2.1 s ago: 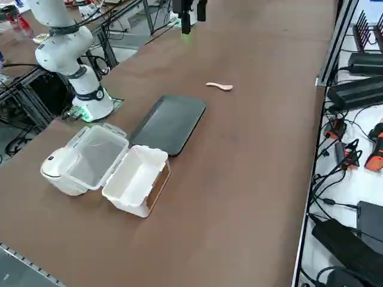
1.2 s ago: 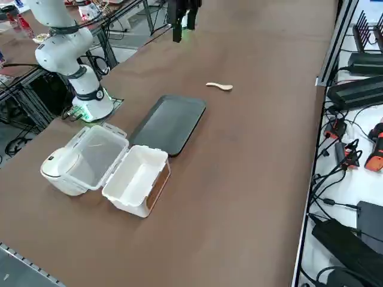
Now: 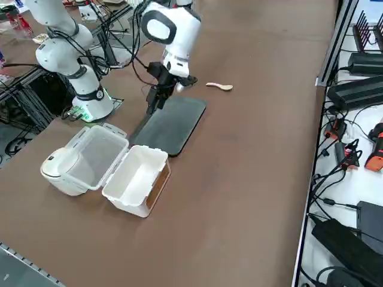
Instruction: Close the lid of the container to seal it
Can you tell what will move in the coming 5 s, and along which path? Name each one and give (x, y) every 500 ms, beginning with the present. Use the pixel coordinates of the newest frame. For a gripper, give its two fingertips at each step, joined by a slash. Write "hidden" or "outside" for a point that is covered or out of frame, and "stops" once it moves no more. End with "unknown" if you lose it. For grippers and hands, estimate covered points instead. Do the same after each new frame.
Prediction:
gripper: (148, 114)/(160, 109) (142, 121)/(146, 121) (132, 128)/(132, 128) (117, 137)/(117, 137) (106, 144)/(106, 144) (103, 141)/(103, 141) (102, 140)/(102, 140) (103, 139)/(103, 139) (102, 140)/(102, 140) (102, 140)/(102, 140) (105, 141)/(105, 141)

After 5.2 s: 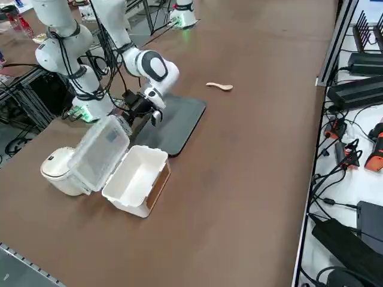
white plastic container with clear hinged lid: (120, 167) (129, 172) (133, 175) (133, 175) (133, 175) (134, 176) (134, 177) stops
gripper: (108, 140)/(108, 140) (117, 139)/(117, 139) (124, 130)/(125, 130) (140, 115)/(140, 115) (140, 128)/(140, 127) (133, 145)/(133, 145) (138, 155)/(138, 155) (142, 161)/(143, 160) (146, 166)/(146, 166) stops

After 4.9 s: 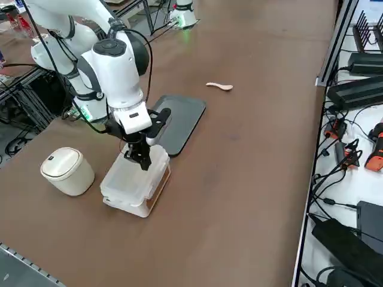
gripper: (146, 167)/(146, 166) (147, 167)/(147, 167) (147, 168)/(147, 167) (147, 168)/(147, 168) (143, 159)/(143, 158) (136, 144)/(136, 144) (137, 143)/(137, 143) (137, 142)/(137, 142) (138, 139)/(139, 138) (137, 115)/(145, 103) (136, 59)/(154, 42)

